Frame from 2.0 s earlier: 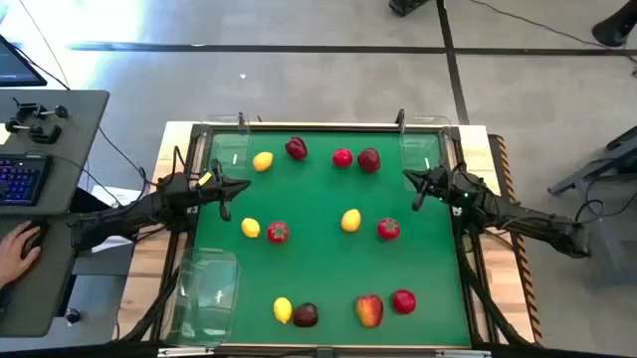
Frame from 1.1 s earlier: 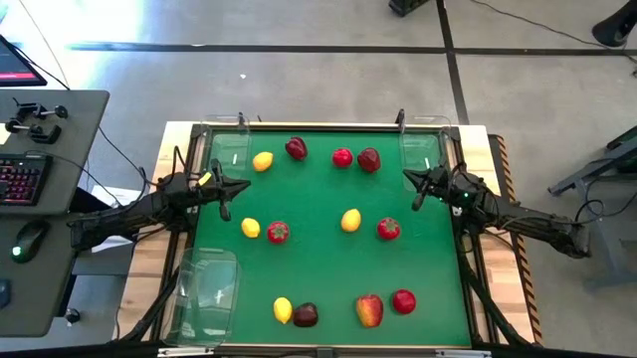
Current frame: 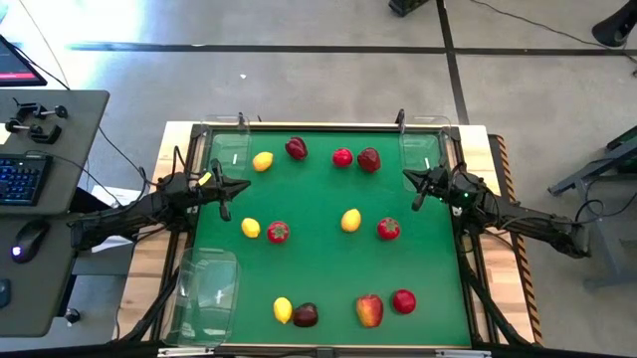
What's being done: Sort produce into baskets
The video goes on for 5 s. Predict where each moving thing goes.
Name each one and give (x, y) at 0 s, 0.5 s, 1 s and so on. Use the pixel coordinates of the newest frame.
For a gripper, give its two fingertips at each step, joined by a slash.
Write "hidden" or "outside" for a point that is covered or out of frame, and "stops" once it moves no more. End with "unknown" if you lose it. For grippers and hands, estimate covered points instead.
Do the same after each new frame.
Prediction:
robot's left gripper: (251, 183)/(251, 183) (251, 183)/(251, 183) (251, 183)/(251, 183) (251, 183)/(251, 183) (250, 183)/(250, 183) (246, 180)/(246, 180) (248, 186)/(248, 186) (257, 190)/(257, 190) (269, 196)/(269, 196) (279, 203)/(279, 203) (282, 222)/(282, 222)

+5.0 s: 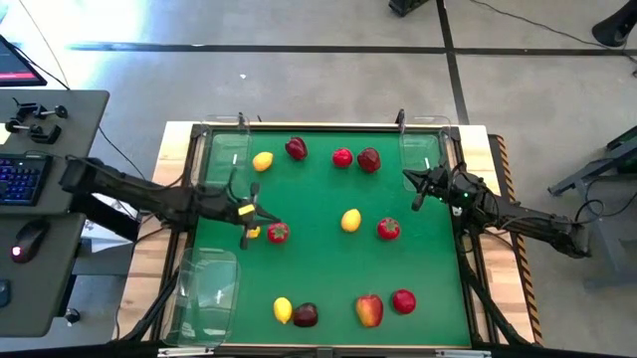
robot's left gripper: (282, 222)/(282, 222) (288, 230)/(288, 232) (287, 241)/(285, 248) (287, 246)/(281, 257) (288, 232)/(284, 245) (280, 228)/(278, 242) (283, 220)/(282, 239) (283, 215)/(282, 234) (283, 216)/(282, 235) (281, 221)/(279, 240) (275, 222)/(272, 240)

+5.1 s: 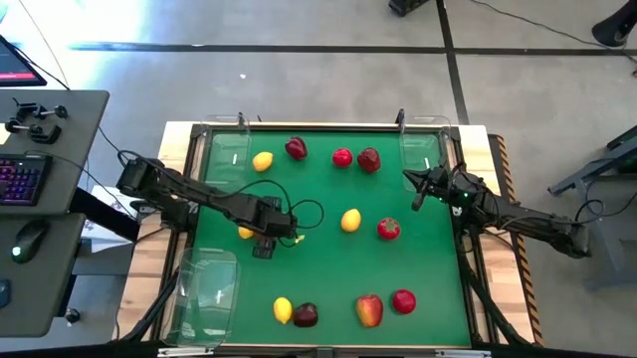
robot's left gripper: (277, 222)/(274, 240) (277, 214)/(275, 231) (267, 217)/(267, 218) (268, 218)/(266, 231) (269, 215)/(268, 235) (268, 218)/(266, 238) (270, 218)/(268, 238) (269, 222)/(266, 241) (270, 222)/(267, 241) (271, 222)/(267, 239) (275, 219)/(272, 236)

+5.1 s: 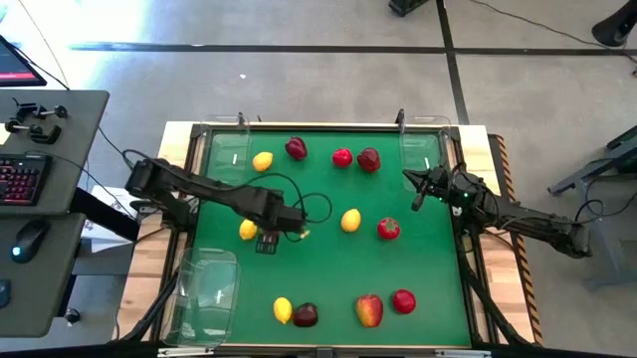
red tomato with green stem: (268, 229) (264, 195) (231, 154) (225, 142) (225, 135) (230, 133) (235, 133) (238, 134) stops
robot's left gripper: (276, 214)/(273, 232) (265, 181)/(269, 199) (223, 143)/(235, 156) (214, 133)/(228, 140) (216, 129)/(230, 136) (227, 127)/(240, 134) (229, 128)/(242, 135) (231, 128)/(244, 136) (235, 128)/(248, 136) stops

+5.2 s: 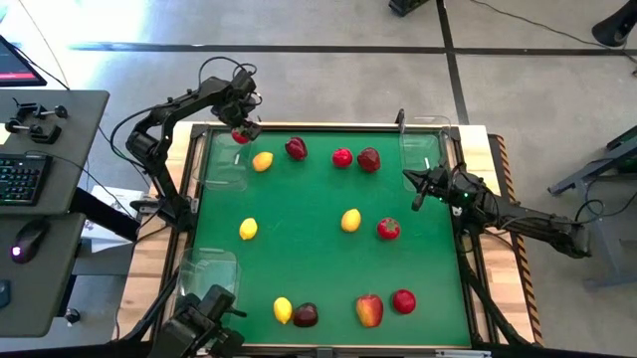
robot's left gripper: (236, 127)/(248, 136) (234, 124)/(244, 135) (234, 126)/(245, 137) (238, 128)/(245, 140) (239, 127)/(248, 142) (238, 127)/(247, 142) (242, 113)/(252, 125) (265, 121)/(271, 131) (286, 167)/(287, 177) (320, 194)/(319, 201) (335, 213)/(334, 218)

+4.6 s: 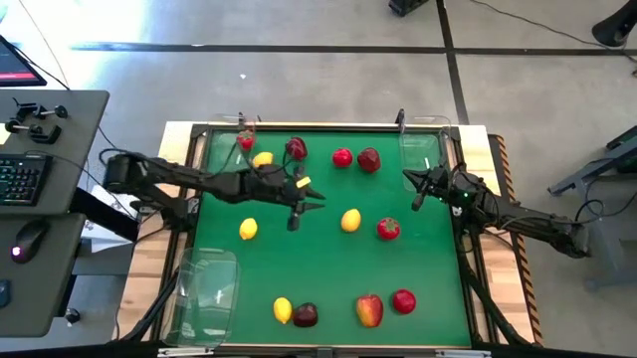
yellow lemon: (350, 220) (350, 220) (350, 220) (350, 217) (349, 210) (350, 205) stops
robot's left gripper: (326, 200)/(325, 205) (341, 218)/(340, 224) (351, 217)/(355, 231) (344, 211)/(352, 226) (340, 204)/(348, 219) (331, 200)/(337, 213) (325, 204)/(326, 209) (314, 200)/(314, 203) (311, 202)/(312, 205) stops
robot's right gripper: (403, 171)/(403, 171) (403, 171)/(403, 171) (403, 171)/(403, 171) (403, 171)/(403, 171) (403, 171)/(403, 171) (403, 171)/(403, 171) (398, 175)/(398, 175) (383, 194)/(386, 182) (363, 198)/(367, 185) (354, 208)/(357, 191) (353, 212)/(354, 195)

